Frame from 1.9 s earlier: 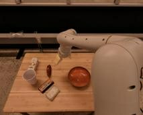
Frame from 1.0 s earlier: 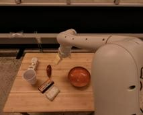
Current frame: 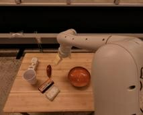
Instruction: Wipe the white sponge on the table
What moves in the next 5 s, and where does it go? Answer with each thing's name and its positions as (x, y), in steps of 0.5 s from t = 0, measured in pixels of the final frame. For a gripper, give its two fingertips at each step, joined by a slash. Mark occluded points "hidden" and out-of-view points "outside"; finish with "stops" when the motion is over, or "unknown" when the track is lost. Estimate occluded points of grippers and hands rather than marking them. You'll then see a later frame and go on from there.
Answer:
robot's right gripper: (56, 65)/(69, 59) (56, 66)/(68, 59) (48, 78)/(62, 70) (44, 92)/(59, 82) (48, 93)/(62, 86) (48, 92)/(63, 86) (46, 92)/(61, 86) (46, 92)/(61, 86) (50, 91)/(58, 88) (54, 89)/(55, 88) (56, 87)/(57, 87)

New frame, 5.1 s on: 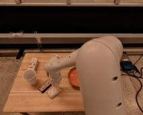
white sponge: (54, 92) (59, 88) (57, 88) (55, 91) (54, 92) (54, 92) (54, 92) (54, 92) (54, 92) (54, 92) (53, 93)
robot's right gripper: (56, 87)/(57, 86) (60, 83)/(61, 82) (56, 83)/(57, 82) (52, 88)/(53, 88) (54, 92)/(59, 89) (50, 94)/(62, 86) (47, 93)/(61, 85) (46, 94)/(60, 85) (46, 94)/(59, 85) (50, 91)/(56, 88) (53, 89)/(54, 89)

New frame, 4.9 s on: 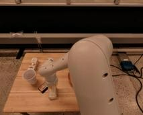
white sponge: (53, 93) (53, 92) (53, 92) (53, 92) (53, 92) (53, 92) (53, 92) (53, 92) (53, 93) (54, 93) (58, 92)
robot's right gripper: (53, 89)/(54, 89) (51, 91)/(57, 87) (47, 93)/(60, 85) (46, 93)/(60, 85) (45, 93)/(59, 85) (45, 94)/(59, 85) (48, 93)/(57, 87) (52, 90)/(54, 89) (53, 90)/(54, 89) (55, 90)/(56, 90) (60, 89)/(61, 88)

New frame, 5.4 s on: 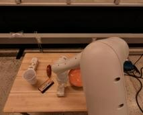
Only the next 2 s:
white sponge: (61, 90) (65, 86) (67, 84) (65, 86) (65, 86)
robot's right gripper: (63, 87)/(64, 86) (62, 85)/(63, 85) (58, 85)/(58, 85) (54, 87)/(56, 85) (50, 90)/(61, 83)

